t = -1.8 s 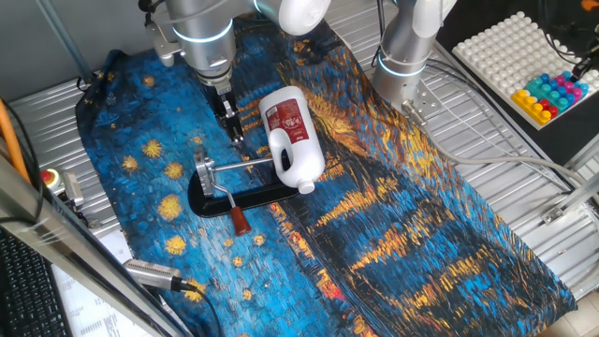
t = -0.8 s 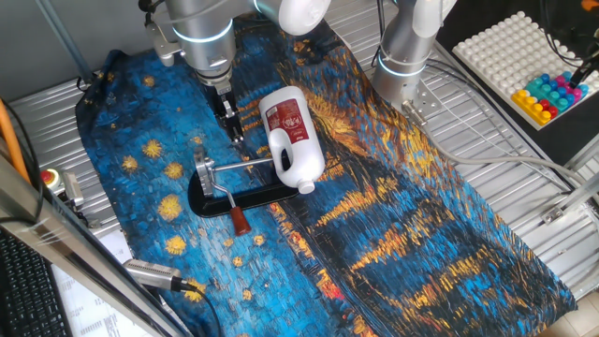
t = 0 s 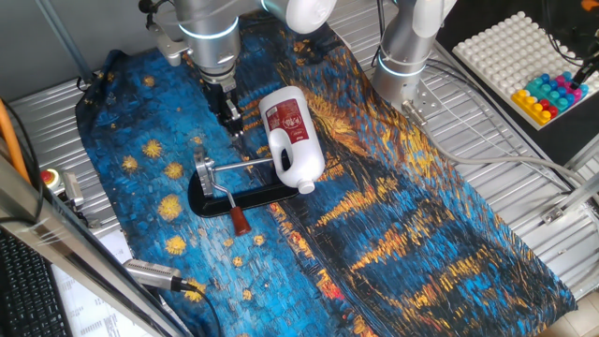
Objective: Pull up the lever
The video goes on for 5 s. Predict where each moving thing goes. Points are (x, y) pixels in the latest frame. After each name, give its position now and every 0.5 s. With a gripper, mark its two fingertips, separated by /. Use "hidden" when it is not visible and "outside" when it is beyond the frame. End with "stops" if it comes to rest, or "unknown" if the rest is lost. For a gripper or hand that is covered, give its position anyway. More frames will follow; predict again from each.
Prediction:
gripper: (235, 138)/(221, 121) (228, 132)/(226, 130) (225, 132)/(225, 132) (220, 135)/(220, 135) (211, 142)/(211, 142) (202, 159)/(202, 159) (195, 177)/(195, 177) (201, 196)/(201, 196) (213, 211)/(213, 211) (212, 209)/(211, 209) (215, 208)/(208, 212)

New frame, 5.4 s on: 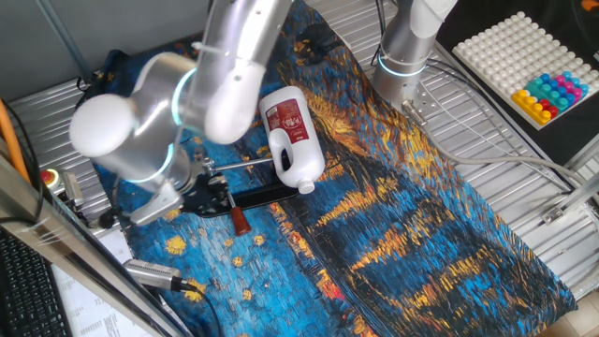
gripper: (223, 203)/(216, 207) (231, 201)/(223, 204) (235, 205)/(228, 208) (236, 209)/(228, 212) (236, 212)/(228, 215) (236, 213)/(228, 216) (237, 214)/(230, 216) (238, 214)/(231, 217) (238, 215)/(231, 217) (239, 215)/(227, 219) (242, 212)/(228, 219)

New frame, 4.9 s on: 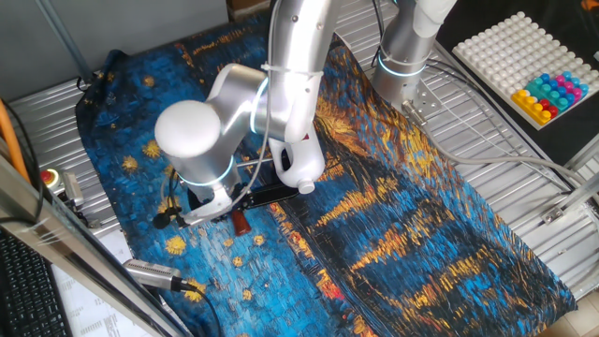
lever with red-brown handle: (235, 210) (235, 210) (235, 210) (235, 210) (235, 210) (236, 209) (236, 209) (236, 207) (234, 205) (232, 200) (231, 195)
gripper: (241, 212)/(227, 219) (246, 213)/(232, 220) (246, 217)/(232, 223) (247, 216)/(232, 223) (246, 217)/(234, 222) (246, 217)/(234, 221) (245, 215)/(234, 220) (245, 215)/(233, 220) (243, 209)/(231, 213) (241, 206)/(229, 211) (239, 199)/(227, 203)

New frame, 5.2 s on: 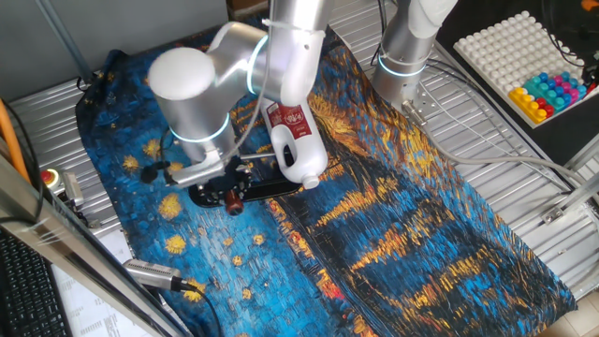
lever with red-brown handle: (230, 194) (229, 189) (227, 183) (226, 179) (227, 174) (229, 168) (230, 163) (230, 159) (229, 157) stops
metal press with black base: (241, 176) (241, 175) (241, 174) (241, 172) (243, 171) (245, 169) (246, 167) stops
gripper: (238, 197)/(226, 201) (235, 188)/(223, 193) (235, 183)/(223, 188) (234, 179)/(222, 184) (236, 172)/(224, 177) (238, 165)/(226, 170) (239, 160)/(227, 165) (237, 157)/(225, 161) (235, 154)/(223, 159) stops

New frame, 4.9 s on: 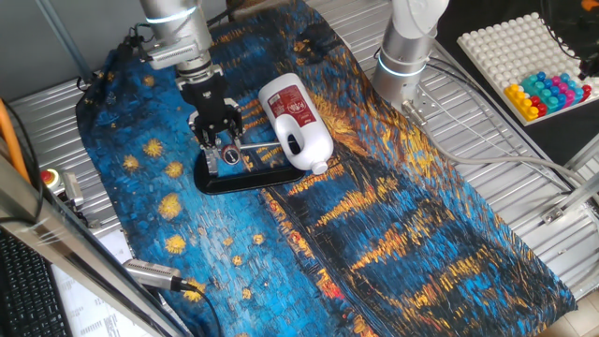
gripper: (236, 150)/(223, 156) (244, 146)/(221, 157) (246, 153)/(221, 162) (241, 170)/(215, 179) (245, 172)/(222, 182) (241, 179)/(225, 186) (243, 179)/(228, 187) (243, 180)/(228, 188) (243, 181)/(228, 189) (252, 176)/(237, 184) (253, 175)/(238, 183)

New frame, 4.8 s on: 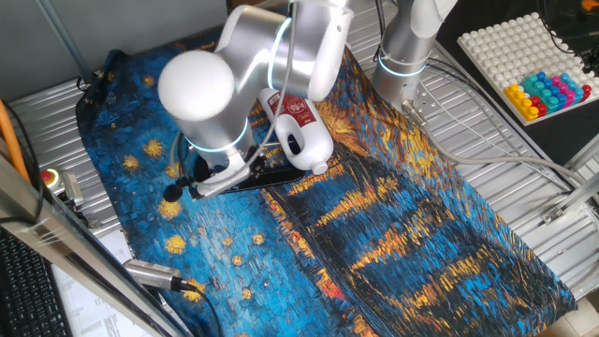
gripper: (253, 176)/(238, 184) (254, 170)/(239, 178) (250, 173)/(242, 177) (247, 167)/(239, 171) (242, 174)/(234, 178) (245, 178)/(238, 182) (246, 178)/(238, 182) (246, 177)/(238, 181) (246, 177)/(238, 180) (245, 169)/(238, 173) (244, 165)/(236, 168)

